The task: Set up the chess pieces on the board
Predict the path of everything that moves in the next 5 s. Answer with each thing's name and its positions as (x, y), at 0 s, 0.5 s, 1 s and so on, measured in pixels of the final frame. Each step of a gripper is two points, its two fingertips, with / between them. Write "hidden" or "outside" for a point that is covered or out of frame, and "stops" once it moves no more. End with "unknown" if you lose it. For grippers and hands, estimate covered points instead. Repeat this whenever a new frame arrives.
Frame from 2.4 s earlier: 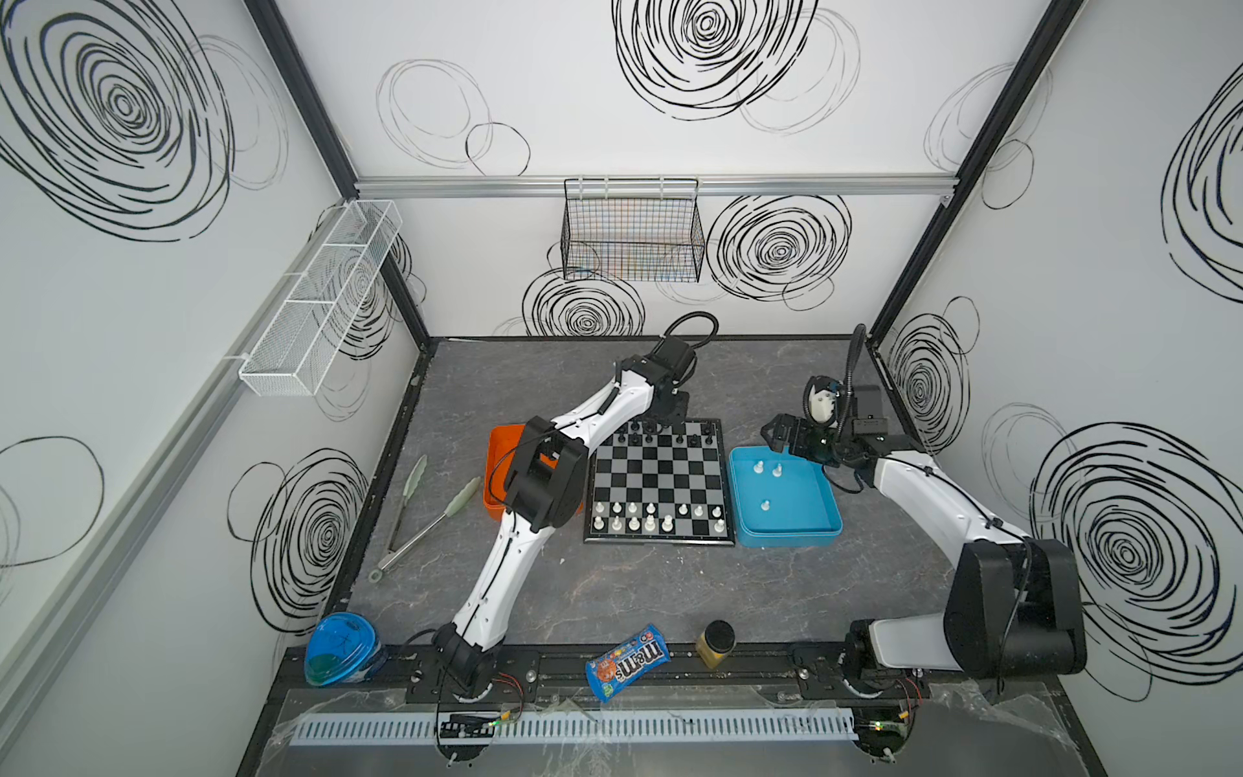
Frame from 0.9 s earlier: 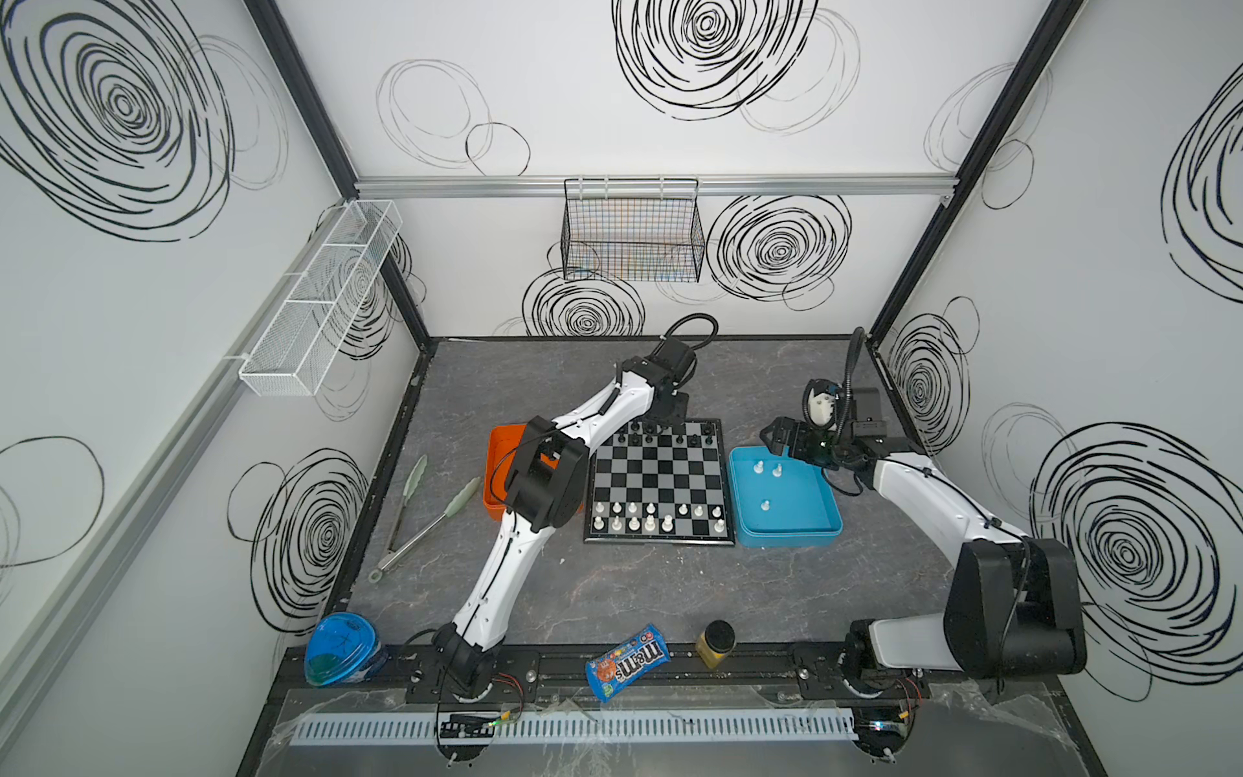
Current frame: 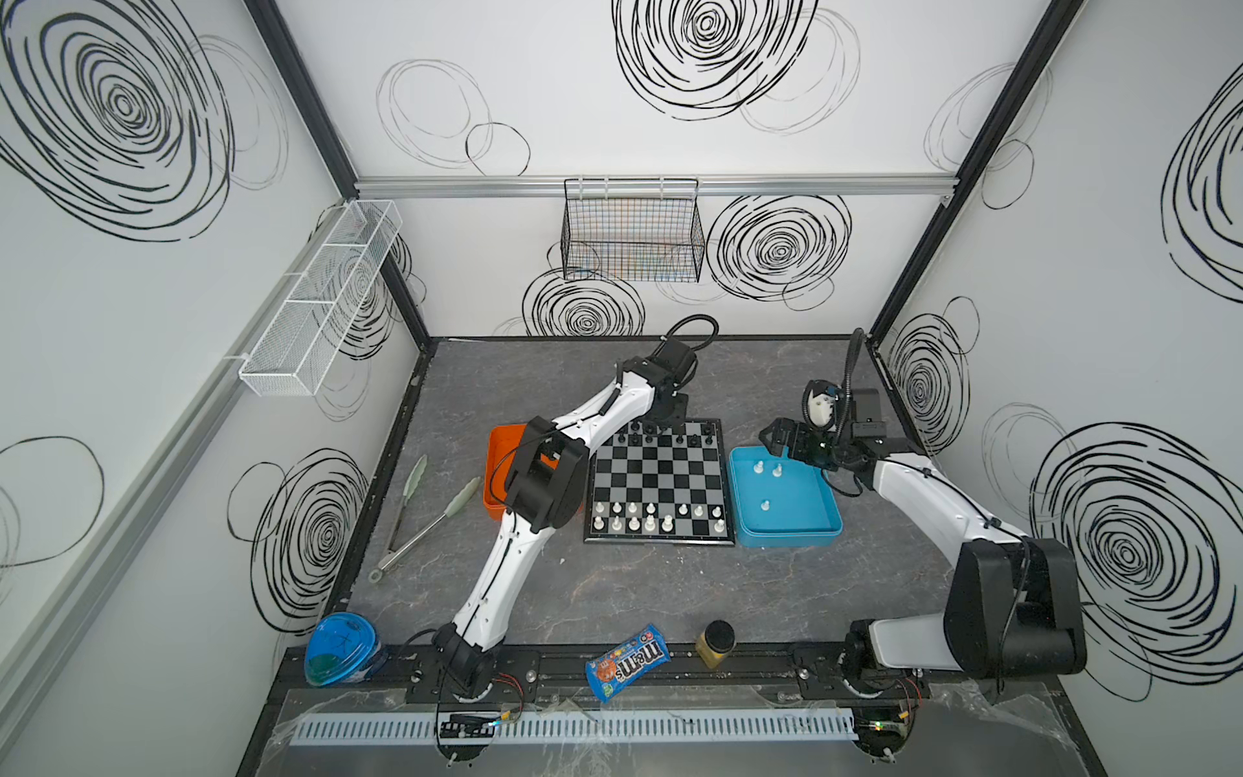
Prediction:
robot's left gripper: (664, 418)/(671, 419) (665, 419)/(672, 421) (662, 423)/(672, 425) (660, 423)/(673, 425) (659, 422)/(673, 424) (657, 403)/(677, 407) (600, 372)/(647, 379) (560, 407)/(605, 408) stops
robot's right gripper: (759, 434)/(795, 445) (759, 435)/(795, 446) (758, 436)/(795, 447) (758, 436)/(795, 446) (758, 436)/(795, 446) (761, 436)/(798, 447) (773, 427)/(813, 437) (782, 455)/(808, 461) (777, 472)/(799, 477) (770, 462)/(786, 465) (771, 464)/(782, 466)

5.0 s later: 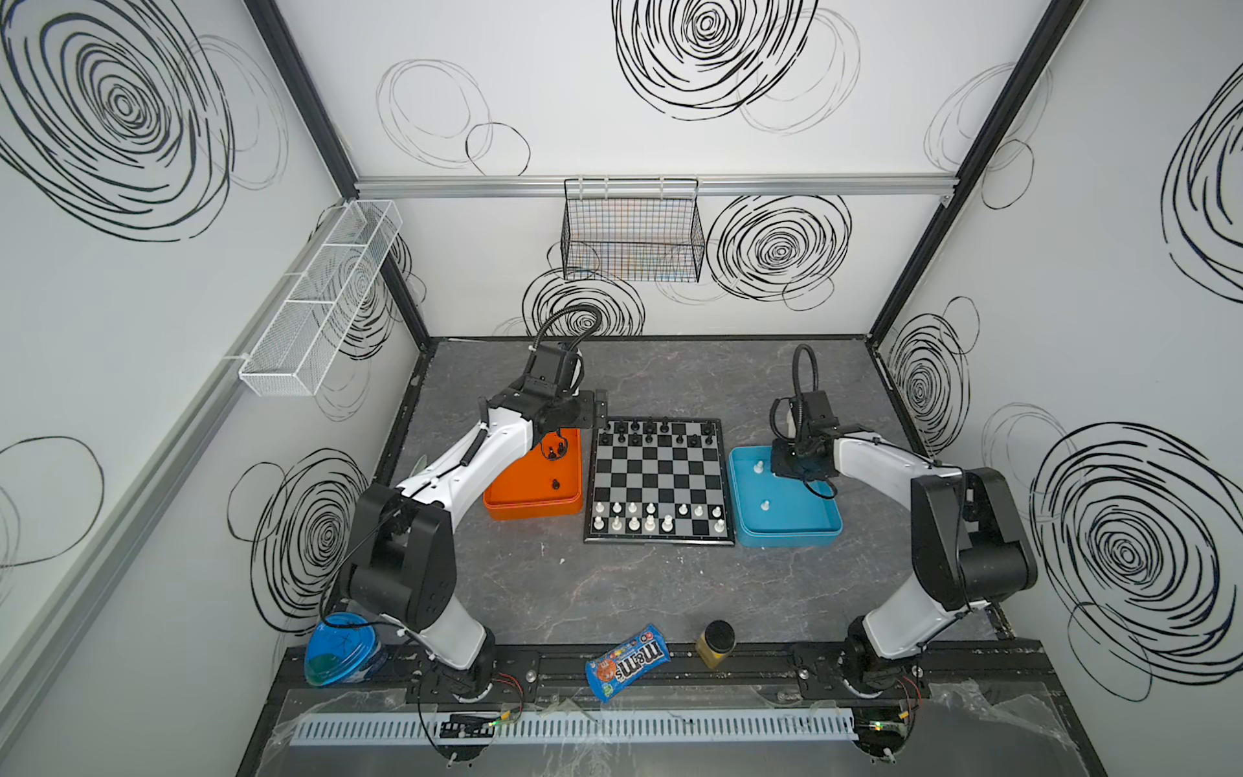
robot's right gripper: (771, 464)/(782, 466) (769, 467)/(776, 469) (769, 468)/(771, 469) (756, 459)/(757, 459) (703, 502)/(705, 502) (694, 520)/(696, 520) stops

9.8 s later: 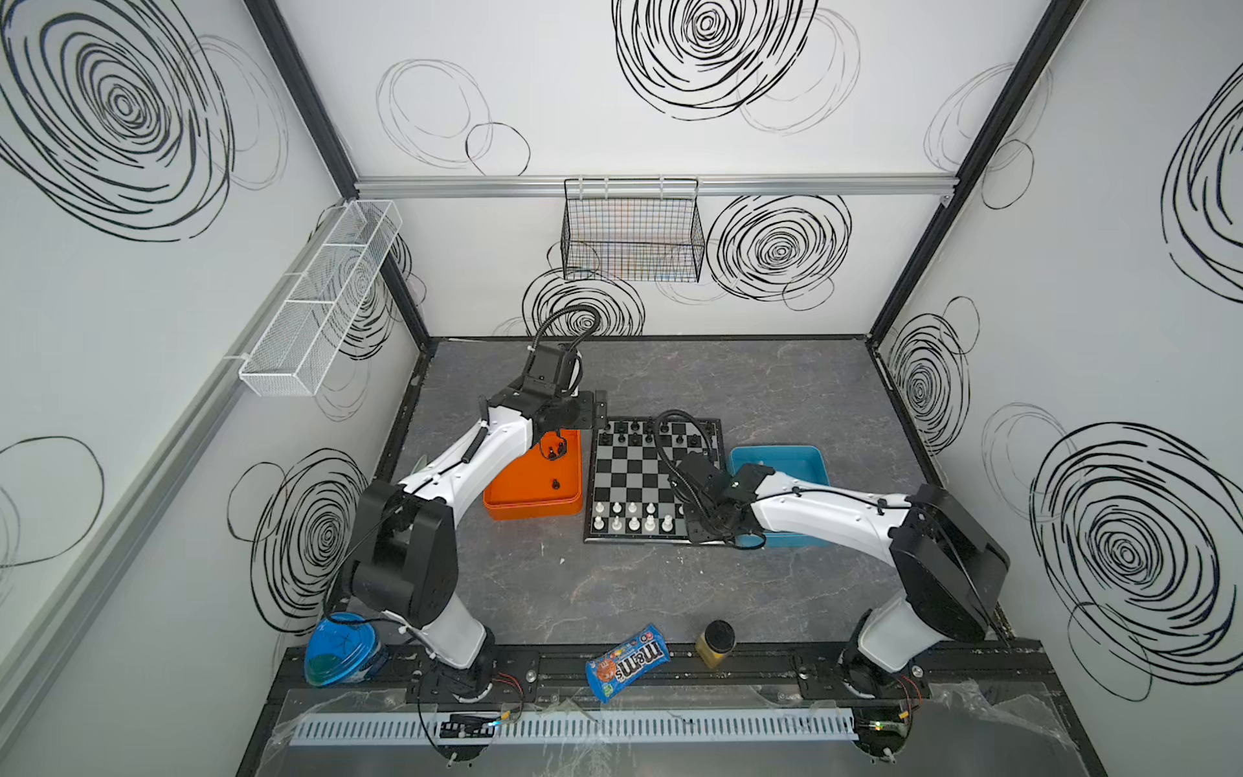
robot's left gripper: (562, 409)/(606, 409) (562, 409)/(606, 409) (563, 409)/(607, 409) (563, 409)/(607, 409) (563, 409)/(607, 409) (563, 409)/(607, 409) (563, 409)/(607, 409) (563, 409)/(607, 409) (563, 409)/(607, 409) (557, 409)/(601, 408) (519, 431)/(564, 422)
robot's right gripper: (691, 530)/(695, 529) (691, 529)/(694, 529) (690, 529)/(693, 528) (689, 528)/(692, 528) (690, 528)/(692, 528) (688, 529)/(694, 528) (688, 529)/(695, 528) (686, 527)/(694, 526) (685, 522)/(702, 520) (687, 470)/(737, 473) (739, 441)/(788, 448)

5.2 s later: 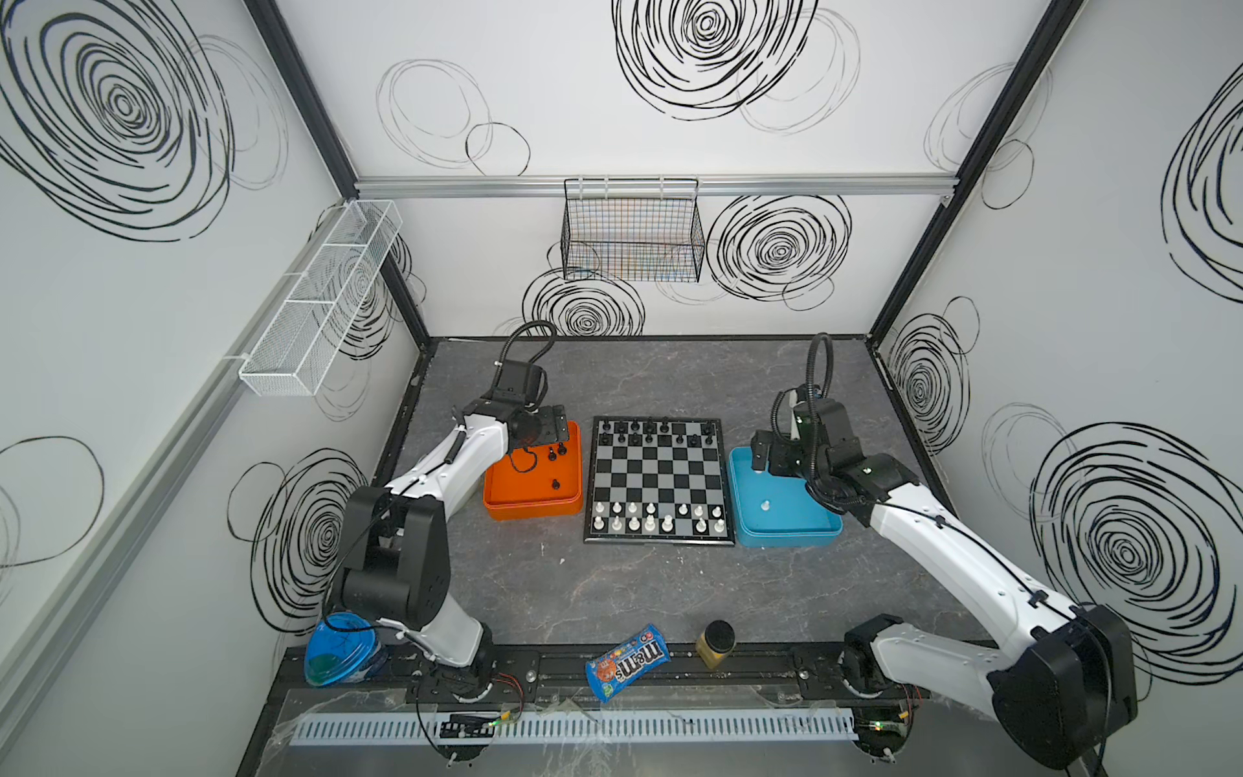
robot's left gripper: (516, 436)/(560, 427) (521, 450)/(559, 443) (528, 452)/(553, 448) (529, 449)/(552, 445) (531, 449)/(552, 445) (536, 451)/(553, 448) (540, 451)/(553, 449) (545, 452)/(552, 451) (546, 452)/(549, 452) (546, 428)/(550, 428) (599, 401)/(603, 401)

